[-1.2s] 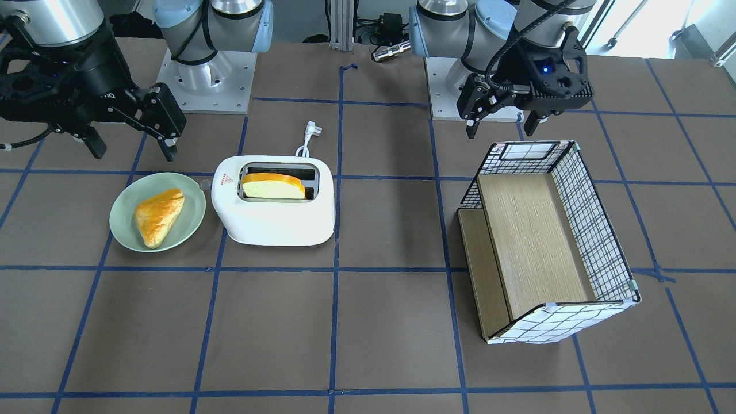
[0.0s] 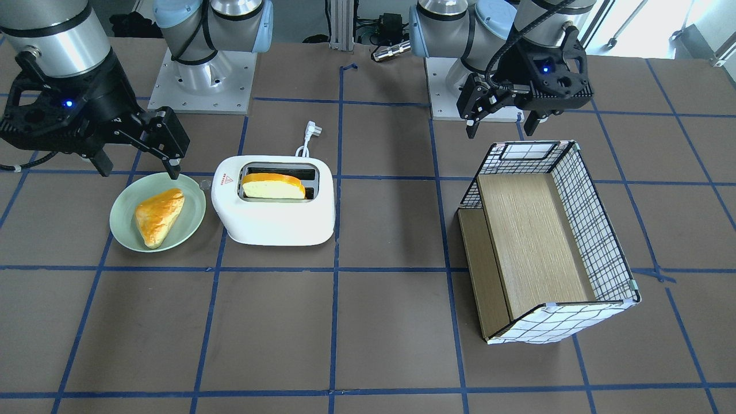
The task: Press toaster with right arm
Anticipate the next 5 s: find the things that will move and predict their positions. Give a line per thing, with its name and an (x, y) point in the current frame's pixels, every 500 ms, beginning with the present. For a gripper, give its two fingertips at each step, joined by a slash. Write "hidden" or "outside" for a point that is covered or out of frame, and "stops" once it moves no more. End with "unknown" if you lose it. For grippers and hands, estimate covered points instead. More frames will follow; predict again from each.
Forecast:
robot's right gripper: (175, 177)/(112, 173) (168, 178)/(117, 175) (152, 177)/(145, 176) (158, 166)/(157, 166) (182, 164)/(182, 164) (195, 169)/(194, 169) (198, 177)/(198, 177) (201, 183)/(201, 183) (203, 190)/(203, 190) (207, 194)/(207, 194) (205, 196)/(204, 196)

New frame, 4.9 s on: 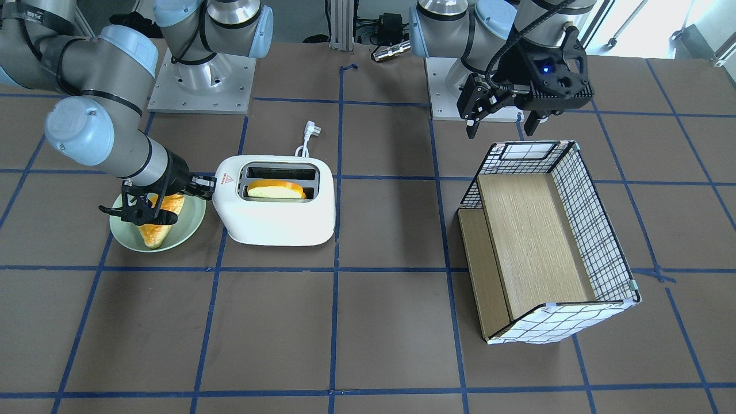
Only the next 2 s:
robot's right gripper: (206, 195)/(206, 195) (171, 189)/(171, 189) (125, 170)/(120, 170) (163, 169)/(107, 166) (169, 170)/(101, 166)

